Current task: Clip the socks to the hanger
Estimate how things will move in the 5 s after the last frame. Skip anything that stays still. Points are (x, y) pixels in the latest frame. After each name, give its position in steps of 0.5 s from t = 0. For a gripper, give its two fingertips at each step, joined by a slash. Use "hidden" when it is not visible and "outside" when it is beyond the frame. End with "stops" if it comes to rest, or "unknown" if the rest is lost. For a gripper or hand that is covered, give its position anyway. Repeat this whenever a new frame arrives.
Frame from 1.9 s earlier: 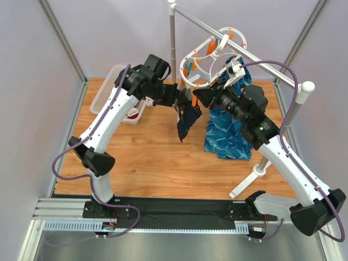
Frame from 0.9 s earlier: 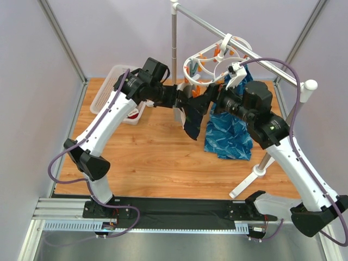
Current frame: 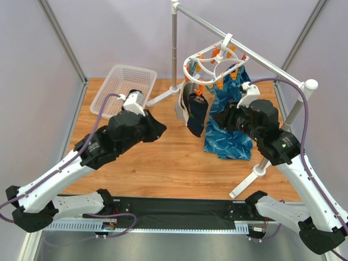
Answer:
navy Santa sock: (197, 114) (197, 114) (191, 111) (185, 105) (188, 106) (192, 107) (190, 110) (192, 110) (190, 110) (195, 109) (192, 108)
grey cloth with cream trim: (184, 103) (184, 103) (184, 103) hidden hidden (183, 98) (179, 100) (184, 100) (178, 102) (180, 102) (177, 102)
robot's left gripper: (165, 127)/(166, 126) (205, 121)/(208, 122) (204, 106)/(208, 108) (191, 98)/(197, 99) (191, 97)/(197, 98) (194, 98)/(199, 99) (194, 97)/(198, 98) (188, 90)/(190, 93) (207, 98)/(208, 98) (204, 99)/(207, 99) (205, 95)/(207, 94)
robot's right gripper: (214, 116)/(220, 115) (218, 96)/(226, 95) (209, 90)/(220, 87) (202, 87)/(211, 84) (199, 82)/(205, 81) (200, 84)/(201, 84) stops

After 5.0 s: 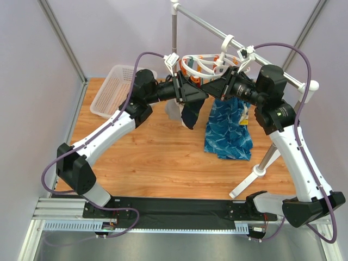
navy Santa sock: (192, 108) (195, 106) (191, 112) (193, 112) (193, 116) (193, 118) hidden (191, 116) (188, 114) (190, 108) (190, 112)
grey cloth with cream trim: (177, 102) (181, 99) (184, 102) (195, 107) (196, 109) (194, 111) hidden (192, 110) (188, 109) (188, 101) (183, 103)
robot's left gripper: (206, 95)/(208, 94) (209, 94)/(209, 94) (207, 98)/(208, 98) (205, 98)/(207, 99) (206, 98)/(208, 100) (203, 101)/(206, 103) (201, 99)/(203, 101) (202, 99)/(204, 100) (201, 99)/(203, 100) (171, 92)/(182, 96) (126, 88)/(135, 86)
robot's right gripper: (201, 86)/(203, 86) (202, 84)/(204, 84) (204, 89)/(216, 91) (208, 88)/(220, 90) (206, 90)/(216, 90) (204, 83)/(215, 86) (204, 83)/(213, 85) (200, 88)/(209, 87) (204, 85)/(204, 85) (205, 84)/(205, 84) (207, 87)/(207, 87)

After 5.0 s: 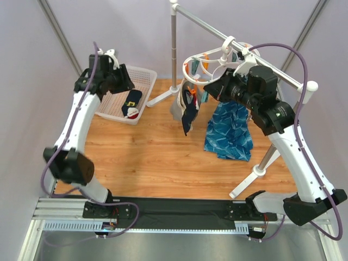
navy Santa sock: (190, 112) (190, 113) (189, 111) (188, 111) (189, 110) (188, 111) (186, 109) (184, 105) (184, 101) stops
navy Santa sock: (132, 104) (132, 104) (132, 104) (131, 102) (129, 94) (132, 93) (142, 102) (158, 112) (171, 101) (172, 92) (174, 92)
grey cloth with cream trim: (183, 103) (184, 103) (185, 102) (184, 102) (185, 102) (185, 102) (185, 100) (188, 98) stops
robot's left gripper: (126, 88)/(135, 86) (123, 101)/(133, 99) (126, 112)/(135, 109) (131, 112)/(131, 112) (129, 92)/(129, 92) (132, 89)/(132, 89) (140, 97)/(140, 97) (152, 109)/(152, 109) (166, 98)/(166, 98) (165, 91)/(165, 91) (171, 87)/(171, 87)
robot's right gripper: (207, 87)/(207, 87) (206, 87)/(207, 87) (205, 87)/(205, 87) (204, 87)/(204, 87) (203, 87)/(204, 87) (203, 87)/(204, 87) (201, 85)/(201, 85) (198, 80)/(198, 81) (197, 76)/(197, 76) stops

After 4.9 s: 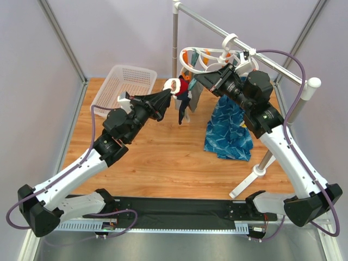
navy Santa sock: (184, 101) (183, 102) (184, 101) (185, 101) (185, 101) (185, 102) (191, 107) (197, 111) (197, 112) hidden (231, 115)
navy Santa sock: (174, 92) (175, 91) (176, 89) (177, 88) (177, 89) (177, 89) (183, 95) (189, 103) (192, 108) (189, 103) (232, 100)
grey cloth with cream trim: (189, 96) (189, 96) (189, 95) (189, 95) (189, 96) (189, 96) (188, 99) (186, 101) (182, 104) (185, 104) (204, 115)
robot's left gripper: (170, 89)/(170, 89) (171, 86)/(171, 86) (171, 84)/(171, 84) (175, 84)/(175, 84) (175, 85)/(175, 85) (175, 85)/(175, 85) (179, 89)/(178, 87) (175, 109)/(178, 96) (163, 119)/(174, 119) (138, 133)/(148, 136) (134, 145)/(145, 146)
robot's right gripper: (196, 76)/(197, 76) (197, 76)/(197, 76) (197, 75)/(197, 75) (197, 74)/(197, 74) (197, 73)/(197, 74) (196, 73)/(199, 77) (194, 73)/(200, 80) (201, 89)/(213, 92) (204, 118)/(215, 113) (165, 123)/(179, 117) (218, 110)/(235, 112)

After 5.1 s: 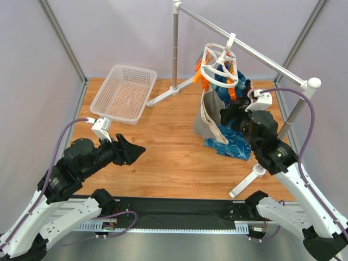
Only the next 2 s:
navy Santa sock: (231, 115) (224, 121) (212, 119) (209, 117) (216, 120)
navy Santa sock: (246, 99) (234, 112) (227, 118) (225, 114) (230, 119)
grey cloth with cream trim: (209, 118) (202, 127) (198, 114) (190, 114) (198, 117)
robot's left gripper: (135, 146)/(145, 147) (136, 150)/(147, 153) (154, 160)/(158, 166) (154, 156)/(154, 163) (156, 158)/(157, 165)
robot's right gripper: (222, 110)/(239, 112) (217, 142)/(233, 140) (206, 159)/(215, 156) (211, 155)/(221, 156) (212, 155)/(222, 157)

